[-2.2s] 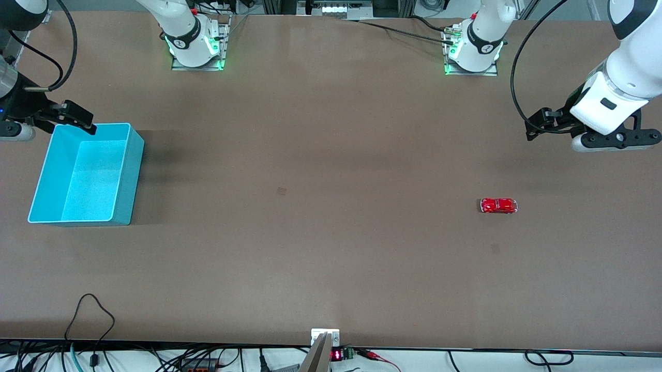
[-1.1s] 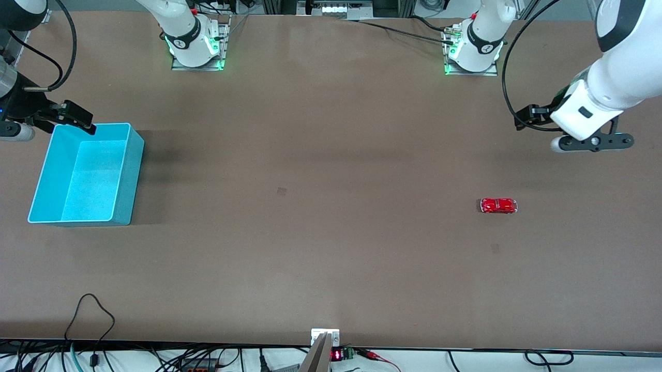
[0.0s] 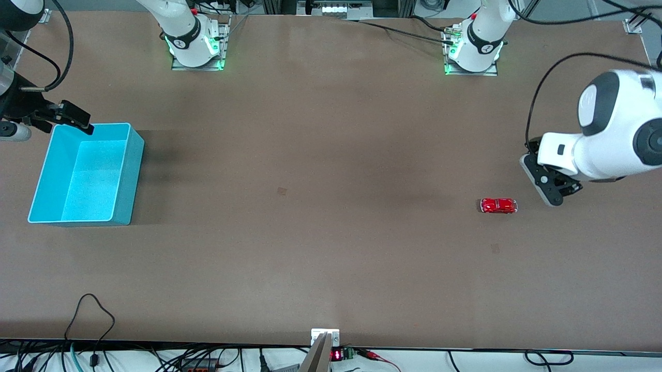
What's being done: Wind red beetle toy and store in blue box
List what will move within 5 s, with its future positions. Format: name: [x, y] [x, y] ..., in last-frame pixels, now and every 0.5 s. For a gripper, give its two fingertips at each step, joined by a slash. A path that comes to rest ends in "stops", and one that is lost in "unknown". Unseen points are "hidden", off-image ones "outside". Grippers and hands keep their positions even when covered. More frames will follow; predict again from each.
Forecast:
red beetle toy car: [499, 206] [499, 206] [499, 206] [499, 206] [498, 206] [498, 206] [514, 207] [530, 209] [537, 209] [536, 209] [503, 208]
robot's left gripper: [526, 156]/[545, 184] [512, 182]/[520, 211] [503, 189]/[509, 216] [497, 188]/[503, 212] [497, 194]/[501, 213] [497, 199]/[499, 211] [502, 200]/[504, 211] [534, 203]/[536, 215] [537, 203]/[539, 215] [540, 203]/[543, 215] [544, 199]/[551, 223]

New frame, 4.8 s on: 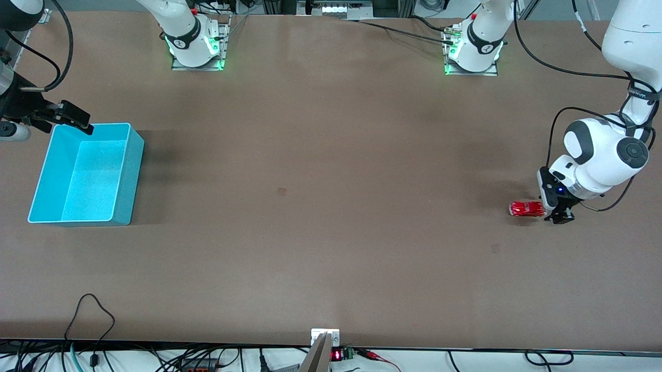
red beetle toy car: [528, 209] [452, 207] [352, 204] [287, 201] [251, 199] [240, 198] stops
robot's left gripper: [542, 200]/[546, 218] [551, 195]/[557, 222] [569, 178]/[579, 207] [573, 166]/[588, 196] [557, 153]/[584, 179] [539, 156]/[576, 166] [561, 164]/[600, 164] [549, 145]/[588, 146] [542, 144]/[582, 147] [538, 142]/[578, 146] [534, 142]/[575, 145]
robot's right gripper: [51, 130]/[90, 131] [51, 130]/[90, 131] [51, 130]/[90, 131] [51, 130]/[90, 131] [51, 130]/[90, 131] [56, 132]/[94, 134] [107, 152]/[142, 149] [180, 180]/[211, 170] [220, 195]/[244, 176] [234, 203]/[248, 180] [232, 210]/[240, 184]

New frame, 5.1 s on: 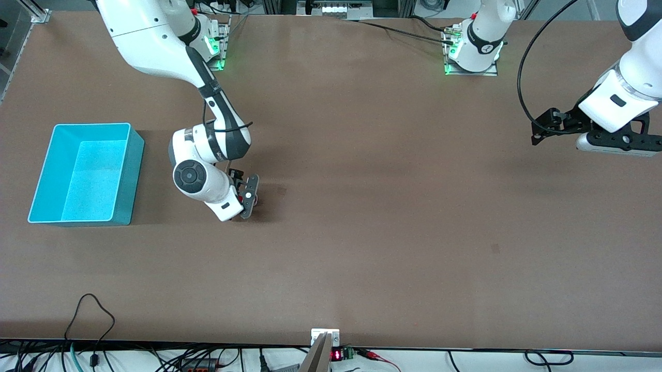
red beetle toy car: [239, 198] hidden [221, 214] [195, 207] [148, 193] [100, 180] [99, 176] [103, 174] [103, 174] [103, 174] hidden
robot's right gripper: [233, 211]/[240, 185] [237, 208]/[241, 190] [240, 211]/[243, 198] [171, 227]/[182, 216] [108, 208]/[121, 204] [85, 185]/[97, 184] [90, 180]/[102, 180] [88, 176]/[107, 177] [65, 185]/[94, 184] [66, 192]/[101, 187] [130, 193]/[163, 179]

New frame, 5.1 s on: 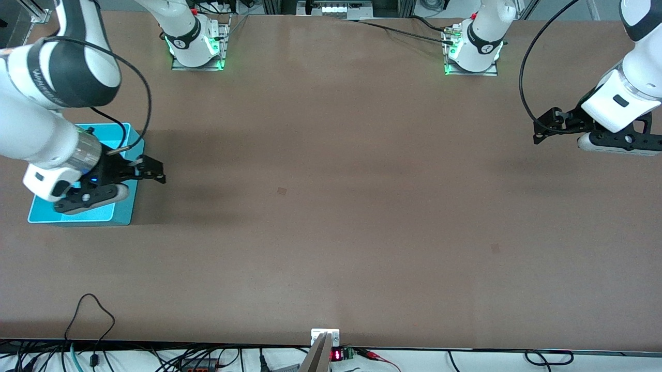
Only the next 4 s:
robot's right gripper: [128, 190]/[162, 180] [35, 162]/[73, 164] [42, 149]/[79, 152] [47, 143]/[88, 146] [34, 140]/[72, 144] [36, 141]/[74, 145] [39, 142]/[77, 146] [44, 139]/[83, 140] [40, 129]/[79, 131]

